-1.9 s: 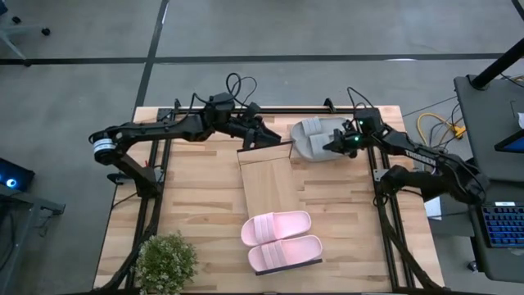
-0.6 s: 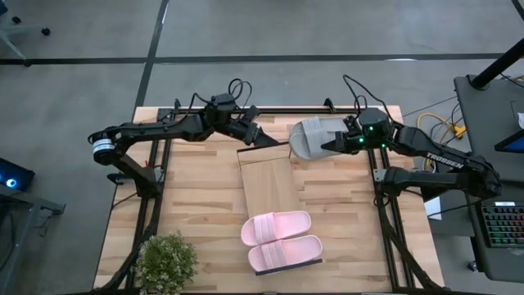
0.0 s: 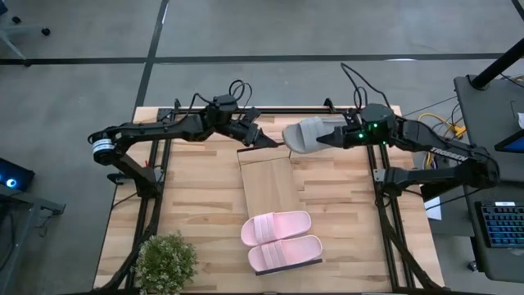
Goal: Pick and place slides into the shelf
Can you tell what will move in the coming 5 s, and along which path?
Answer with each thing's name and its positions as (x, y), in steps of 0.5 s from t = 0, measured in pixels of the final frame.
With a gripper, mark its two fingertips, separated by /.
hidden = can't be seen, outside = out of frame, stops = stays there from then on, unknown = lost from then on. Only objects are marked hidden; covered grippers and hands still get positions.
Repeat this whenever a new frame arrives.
gray slide sandal: (315, 135) (308, 135) (306, 135) (304, 135) (300, 135) (297, 134) (294, 134) (292, 134) (288, 137) (282, 139) (266, 146)
robot's left gripper: (277, 146)/(278, 145) (277, 145)/(278, 145) (276, 148)/(277, 147) (276, 143)/(278, 142) (276, 141)/(278, 140) (277, 141)/(278, 140) (277, 141)/(277, 141) (277, 142)/(277, 142) (272, 144)/(272, 144) (260, 143)/(260, 143) (243, 157)/(243, 156)
robot's right gripper: (317, 140)/(317, 140) (308, 142)/(308, 142) (310, 140)/(310, 140) (308, 141)/(308, 141) (300, 143)/(300, 143) (296, 140)/(296, 140) (296, 140)/(296, 140) (295, 140)/(296, 140) (296, 141)/(298, 139) (307, 137)/(310, 135) (312, 134)/(316, 132)

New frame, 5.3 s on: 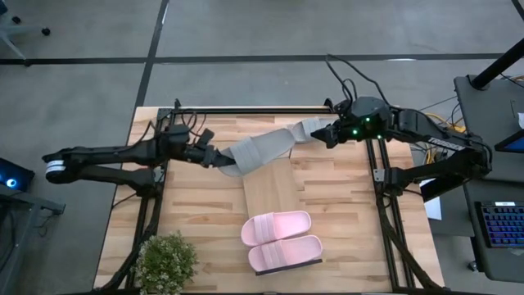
gray slide sandal: (256, 152) (260, 168) (263, 177) (269, 179) (260, 193) (263, 184) (270, 192) (275, 187) (280, 179) (280, 176) (279, 172)
robot's left gripper: (236, 161)/(236, 161) (238, 178)/(239, 178) (243, 186)/(243, 186) (248, 187)/(249, 187) (237, 195)/(237, 195) (238, 183)/(238, 183) (247, 185)/(247, 185) (253, 177)/(253, 177) (255, 172)/(255, 172) (255, 167)/(255, 167) (255, 165)/(255, 165)
robot's right gripper: (311, 135)/(315, 133) (311, 138)/(315, 136) (307, 137)/(311, 136) (307, 141)/(310, 139) (309, 153)/(311, 150) (307, 156)/(309, 153) (309, 161)/(309, 159) (308, 164)/(309, 163) (303, 171)/(304, 169) (305, 178)/(305, 176) (304, 176)/(304, 176)

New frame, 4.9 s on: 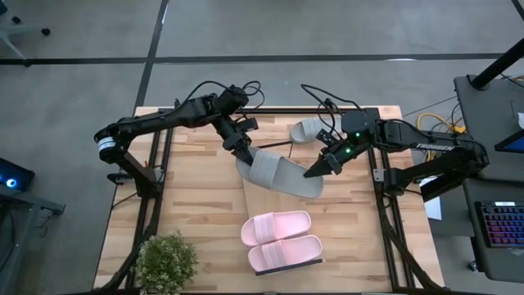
gray slide sandal: (279, 174) (278, 166) (274, 151) (272, 139) (272, 132) (273, 123) (276, 110) (276, 95) (270, 87) (263, 89) (255, 91)
robot's left gripper: (255, 165)/(255, 165) (261, 157)/(260, 157) (260, 139)/(258, 138) (251, 115)/(250, 116) (250, 113)/(249, 115) (249, 111)/(248, 113) (244, 108)/(242, 111) (254, 113)/(253, 115) (261, 115)/(260, 118) stops
robot's right gripper: (304, 177)/(305, 176) (301, 170)/(301, 169) (299, 162)/(299, 162) (295, 150)/(296, 149) (295, 146)/(295, 145) (295, 134)/(296, 133) (293, 125)/(294, 125) (294, 114)/(294, 114) (281, 115)/(282, 114) (278, 117)/(278, 117) (265, 121)/(265, 121)

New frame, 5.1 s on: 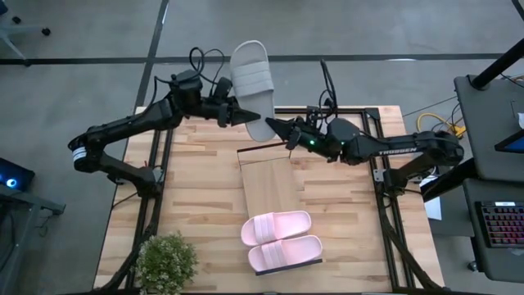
gray slide sandal: (254, 91) (255, 93) (255, 101) (257, 108) (255, 129) (249, 145) (249, 161) (251, 172) stops
robot's left gripper: (262, 115)/(261, 118) (262, 117)/(262, 117) (261, 124)/(260, 124) (259, 131)/(258, 132) (249, 149)/(249, 150) (240, 163)/(239, 163) (237, 179)/(237, 179) (237, 188)/(236, 188) stops
robot's right gripper: (266, 121)/(266, 121) (266, 124)/(267, 123) (263, 134)/(263, 133) (273, 143)/(275, 141) (291, 142)/(293, 139) (295, 151)/(298, 149) (296, 143)/(298, 142) (290, 145)/(290, 143) (284, 148)/(285, 147) (273, 151)/(273, 150) (273, 150)/(273, 150)

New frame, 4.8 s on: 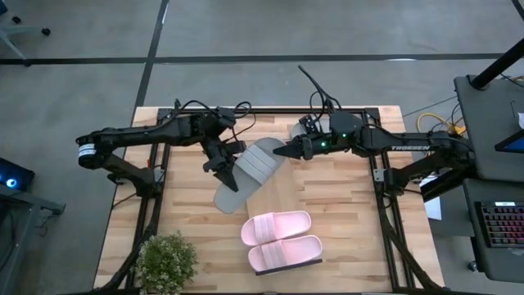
gray slide sandal: (251, 175) (251, 175) (254, 173) (268, 161) (279, 146) (285, 141) (286, 143) (286, 145) (284, 149) (281, 154) (278, 159)
robot's left gripper: (238, 191)/(237, 191) (239, 190)/(237, 190) (242, 188)/(240, 189) (250, 182)/(243, 183) (261, 166)/(254, 169) (259, 152)/(251, 155) (252, 141)/(244, 144) (242, 112)/(233, 116) (242, 111)/(233, 115) stops
robot's right gripper: (273, 151)/(273, 150) (273, 149)/(273, 149) (277, 147)/(277, 147) (293, 139)/(293, 139) (308, 130)/(309, 130) (316, 127)/(317, 127) (324, 122)/(324, 122) (316, 132)/(317, 132) (309, 145)/(309, 145) (308, 149)/(308, 149) (308, 155)/(308, 155)

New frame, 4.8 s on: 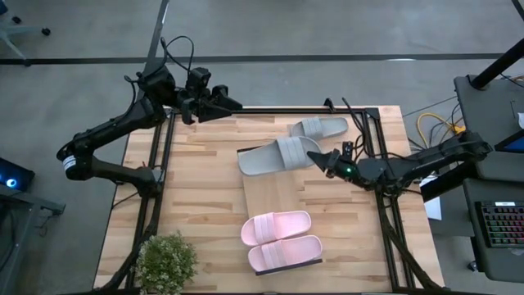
gray slide sandal: (279, 157) (275, 162) (271, 167) (268, 171) stops
robot's right gripper: (307, 153)/(307, 153) (308, 156)/(308, 157) (295, 166)/(295, 166) (294, 167)/(295, 168) (293, 163)/(293, 164) (292, 164)/(292, 164) stops

